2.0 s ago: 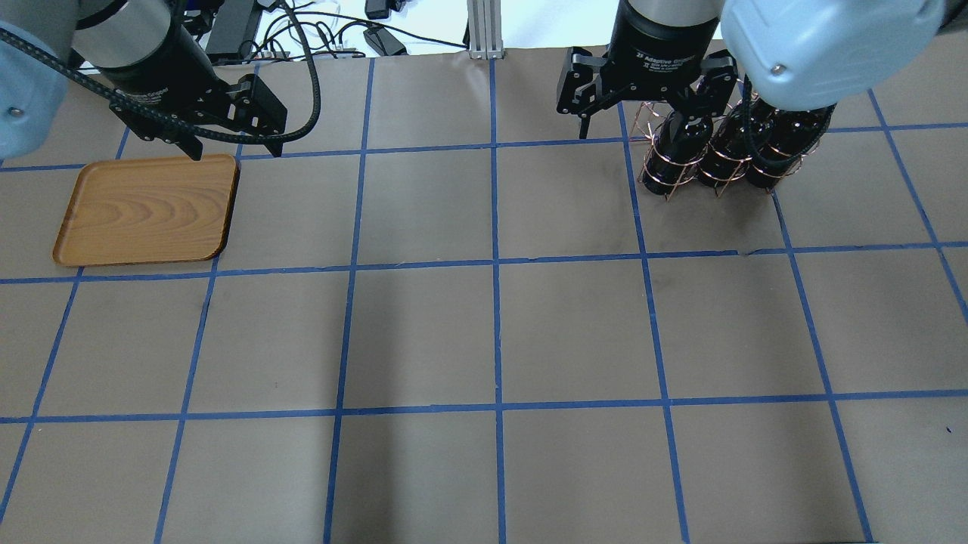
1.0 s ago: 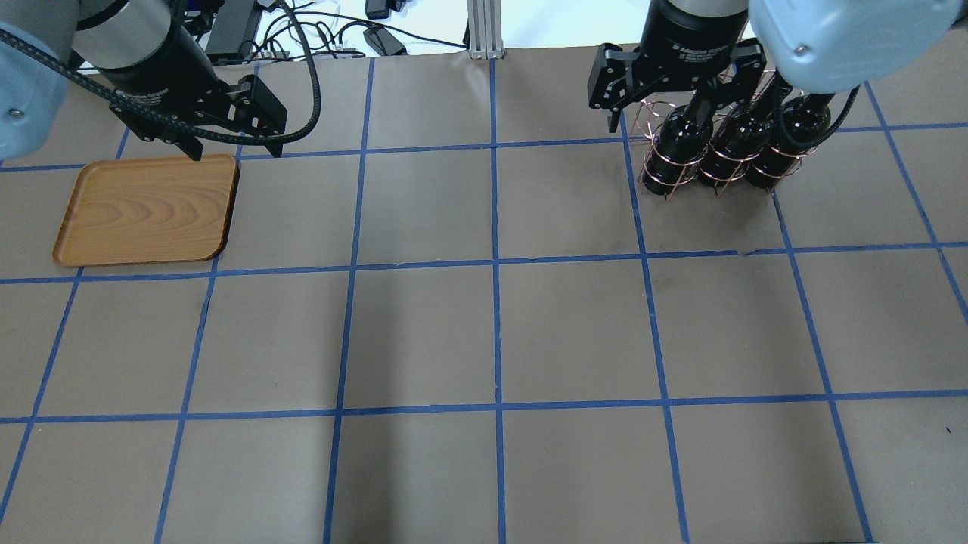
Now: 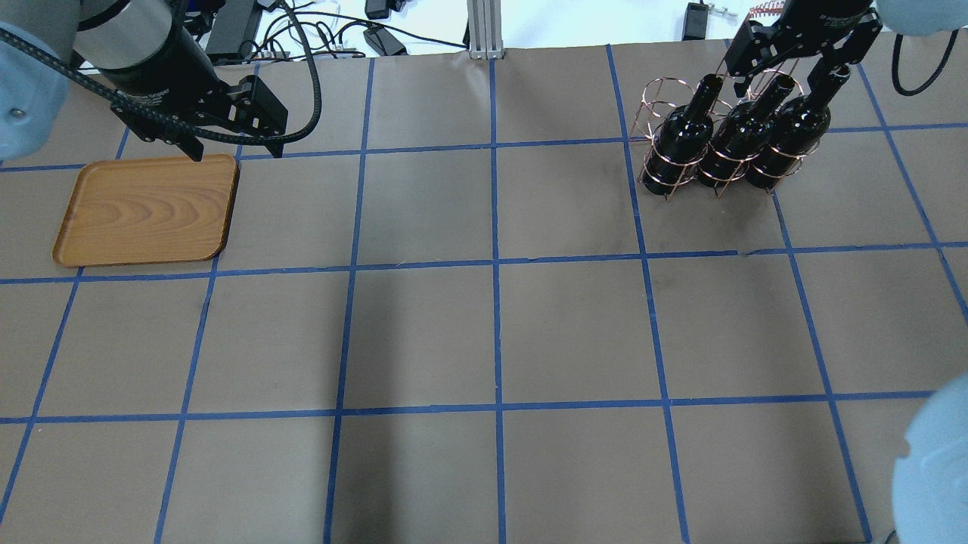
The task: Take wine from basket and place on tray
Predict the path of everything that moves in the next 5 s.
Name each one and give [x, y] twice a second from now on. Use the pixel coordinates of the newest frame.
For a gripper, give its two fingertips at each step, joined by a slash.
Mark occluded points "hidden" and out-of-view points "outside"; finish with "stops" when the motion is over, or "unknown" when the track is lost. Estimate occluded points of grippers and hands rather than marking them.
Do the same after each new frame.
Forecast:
dark wine bottle: [743, 138] [743, 138] [743, 136] [762, 111] [777, 112] [707, 179] [612, 225] [542, 257] [503, 266] [465, 275] [457, 278]
robot's left gripper: [203, 155]/[277, 151] [202, 156]/[275, 153] [202, 157]/[276, 153] [202, 157]/[276, 153] [202, 156]/[275, 152] [185, 147]/[259, 142] [128, 147]/[204, 135] [77, 151]/[151, 137] [62, 147]/[136, 133] [54, 146]/[128, 133] [51, 147]/[125, 135]
robot's right gripper: [747, 89]/[817, 83] [746, 96]/[806, 89] [773, 95]/[801, 92] [797, 60]/[823, 59] [819, 61]/[850, 61] [734, 123]/[765, 125] [616, 172]/[644, 176] [526, 216]/[553, 222] [464, 236]/[489, 243] [445, 235]/[469, 243] [442, 237]/[465, 244]

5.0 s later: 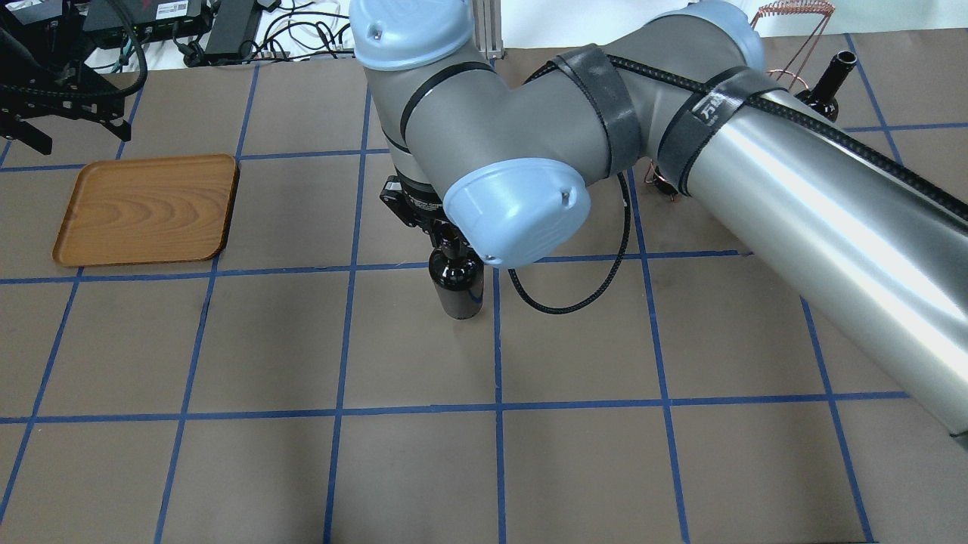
robot's left gripper: [51, 147]/[125, 135] [53, 148]/[126, 135] [58, 151]/[131, 139] [107, 151]/[178, 142] [190, 146]/[262, 141] [316, 174]/[391, 172] [392, 229]/[465, 231] [405, 232]/[474, 235] [406, 227]/[470, 232] [410, 229]/[465, 234] [427, 238]/[450, 240]
robot's right gripper: [441, 237]/[465, 245] [434, 236]/[459, 245] [408, 224]/[474, 246] [440, 181]/[514, 199] [581, 134]/[664, 144] [642, 120]/[729, 121] [650, 106]/[737, 106] [650, 112]/[737, 111] [652, 112]/[738, 106] [666, 117]/[753, 107] [661, 119]/[748, 111]

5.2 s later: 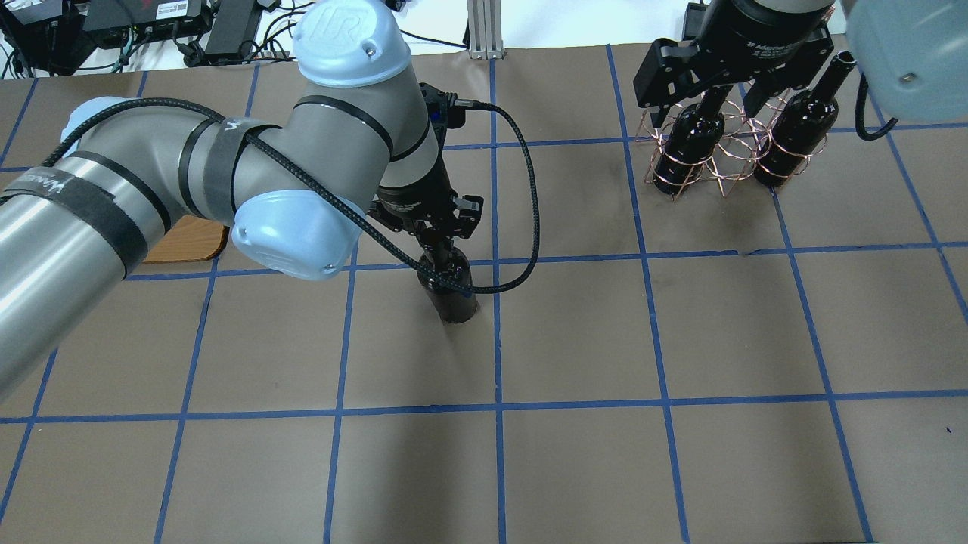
dark wine bottle: [448, 278] [437, 267] [402, 244] [263, 182] [163, 167] [121, 170] [117, 176] stops
robot's left gripper: [427, 241]/[449, 243] [416, 228]/[439, 230] [351, 181]/[374, 184] [225, 128]/[247, 131] [99, 112]/[119, 116] [52, 125]/[70, 129] [58, 133]/[75, 137] [49, 128]/[80, 137] [5, 104]/[62, 118] [72, 113]/[143, 116] [188, 140]/[263, 145]

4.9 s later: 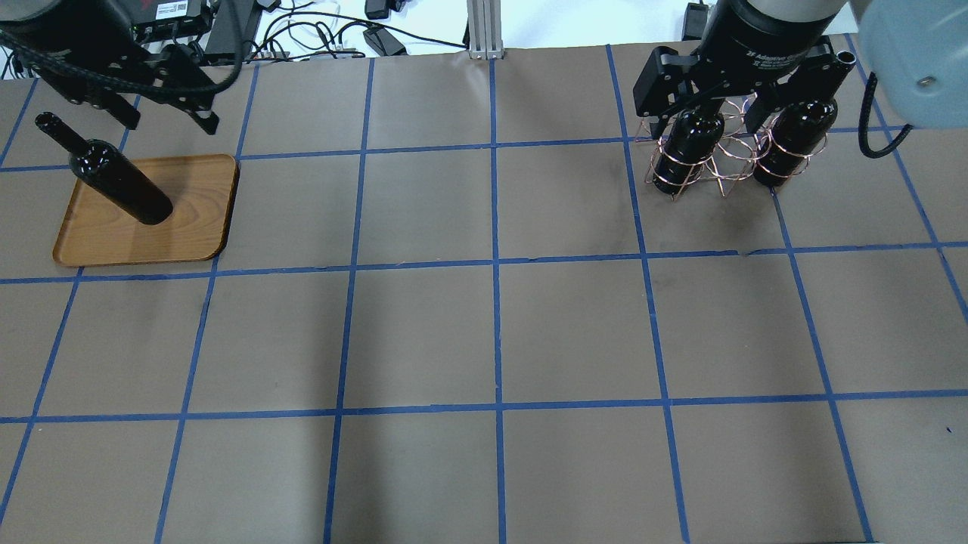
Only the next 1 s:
robot's left gripper: [166, 131]/[240, 136] [202, 158]/[281, 160] [202, 160]/[281, 162]

